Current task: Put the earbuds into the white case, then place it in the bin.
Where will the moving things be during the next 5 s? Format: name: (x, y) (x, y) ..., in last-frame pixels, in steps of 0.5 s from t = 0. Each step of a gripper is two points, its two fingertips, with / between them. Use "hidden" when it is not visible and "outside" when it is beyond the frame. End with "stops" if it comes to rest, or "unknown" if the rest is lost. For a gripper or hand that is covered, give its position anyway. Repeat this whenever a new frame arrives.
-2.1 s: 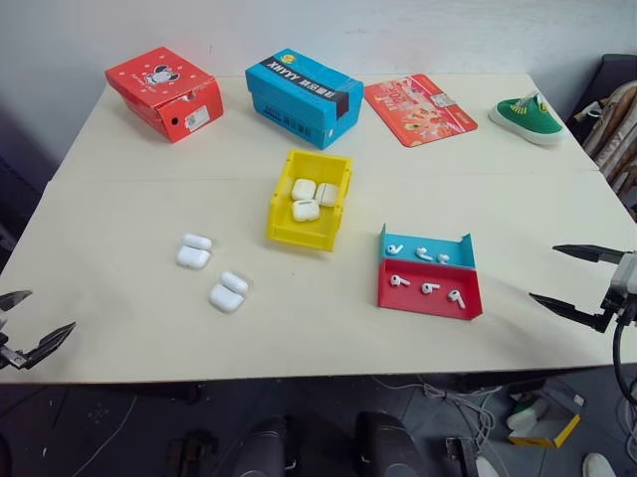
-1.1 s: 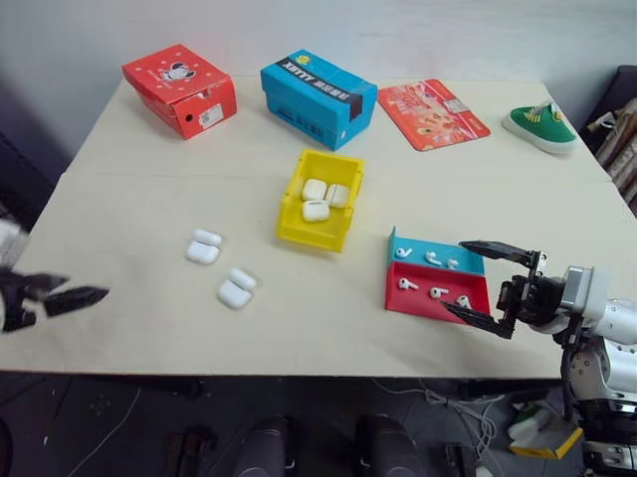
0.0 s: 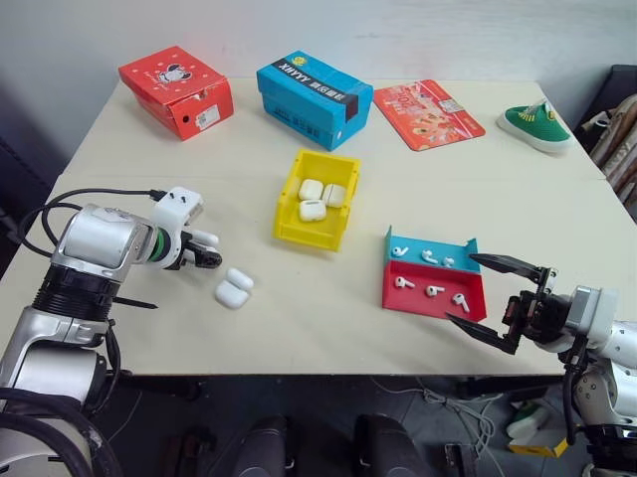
white earbud case: (201, 246) (199, 233) (185, 167) (245, 200) (312, 270) (340, 285) (351, 293) (350, 295) (349, 296) stops
white earbud: (461, 301) (462, 301) (463, 302) (467, 305) (471, 307) (471, 306) (469, 305) (473, 306) stops
white earbud: (448, 262) (449, 262) (450, 262) (456, 266) (459, 267) (459, 266) (457, 264) (459, 265) hidden hidden (462, 266)
red and blue tray: (434, 277) (434, 277) (435, 277) (440, 281) (443, 282) (443, 281) (442, 280) (444, 281) stops
left gripper: (206, 248)/(221, 261) (198, 237)/(217, 245) (179, 172)/(207, 183) (235, 195)/(268, 223) (303, 258)/(327, 295) (331, 271)/(356, 313) (342, 277)/(367, 321) (341, 279)/(366, 323) (340, 280)/(365, 324) stops
right gripper: (468, 255)/(445, 313) (467, 251)/(444, 308) (471, 250)/(447, 305) (499, 258)/(478, 310) (512, 268)/(490, 317) (481, 287)/(469, 315) (468, 295)/(462, 312) (471, 297)/(465, 310) (475, 299)/(470, 312) stops

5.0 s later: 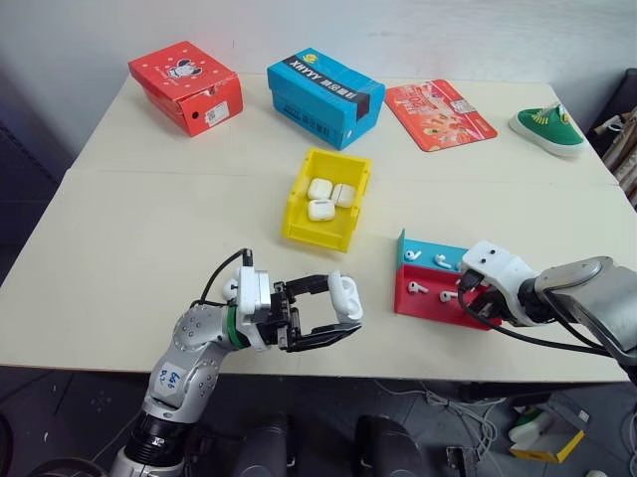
white earbud case: (345, 298) (344, 300) (349, 271) (358, 250) (359, 254) (360, 257) (322, 276) (317, 275) (320, 274) stops
white earbud: (476, 307) (476, 312) (422, 262) (373, 229) (372, 238) (371, 248) (328, 266) stops
white earbud: (462, 266) (465, 267) hidden hidden hidden hidden (463, 268) (447, 259) (459, 263) stops
red and blue tray: (447, 282) (449, 282) (447, 282) (447, 282) (447, 282) (448, 282) (449, 283) (434, 275) (444, 279) stops
left gripper: (336, 282)/(362, 325) (335, 284)/(361, 329) (338, 261)/(365, 306) (346, 244)/(374, 288) (347, 247)/(375, 292) (348, 249)/(376, 295) (313, 265)/(338, 307) (308, 263)/(333, 304) (311, 263)/(337, 303) stops
right gripper: (474, 303)/(471, 311) (475, 308)/(473, 316) (421, 250)/(418, 268) (369, 211)/(365, 236) (375, 216)/(372, 248) (381, 222)/(378, 261) (531, 250)/(507, 293) (539, 224)/(512, 261) (471, 238)/(463, 257) (458, 248)/(454, 264) (458, 252)/(455, 266)

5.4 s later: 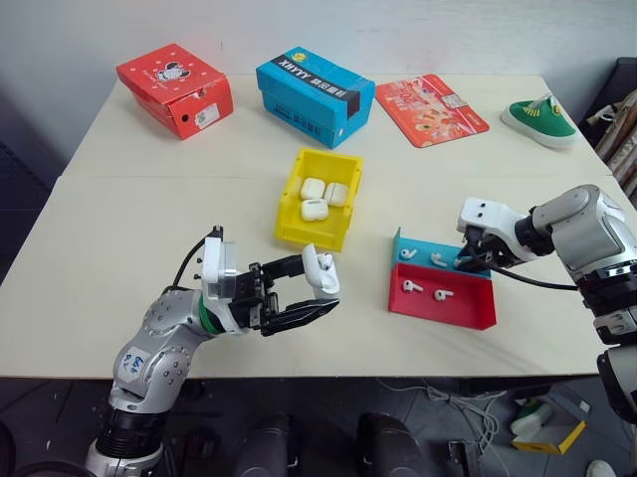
white earbud case: (321, 272) (320, 271) (320, 271) (320, 271) (320, 271) (320, 271) (324, 262) (341, 234) (347, 233) (354, 232) (355, 233)
white earbud: (325, 261) (324, 260) (324, 260) (324, 260) (324, 260) (324, 260) (328, 251) (345, 223) (351, 222) (358, 221) (359, 222)
white earbud: (458, 263) hidden hidden hidden (470, 266) (469, 266) (461, 251) (432, 202) (404, 214) (376, 225) (364, 234)
left gripper: (313, 262)/(340, 300) (312, 261)/(339, 299) (312, 261)/(339, 299) (312, 261)/(339, 299) (312, 261)/(339, 299) (312, 261)/(339, 299) (315, 253)/(344, 290) (331, 226)/(362, 263) (337, 225)/(369, 261) (344, 223)/(375, 259) (345, 224)/(376, 261)
right gripper: (458, 255)/(456, 267) (459, 258)/(457, 267) (459, 260)/(457, 268) (462, 259)/(461, 270) (469, 258)/(467, 272) (468, 262)/(466, 270) (459, 245)/(458, 254) (425, 192)/(430, 203) (398, 202)/(402, 213) (370, 212)/(374, 223) (367, 224)/(373, 240)

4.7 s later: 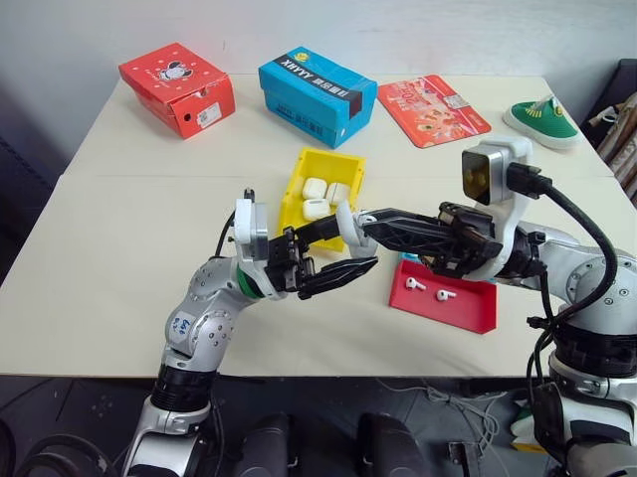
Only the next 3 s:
white earbud case: (356, 232) (353, 233) (351, 240) (357, 267) (351, 270) (318, 237) (305, 174)
left gripper: (346, 223)/(378, 258) (343, 224)/(374, 261) (341, 229)/(369, 267) (350, 249)/(368, 289) (343, 254)/(361, 293) (308, 225)/(330, 257) (294, 168)/(320, 189)
right gripper: (359, 216)/(363, 228) (374, 230)/(384, 250) (382, 243)/(395, 267) (357, 254)/(356, 259) (370, 259)/(369, 265) (459, 256)/(440, 277) (548, 259)/(501, 300)

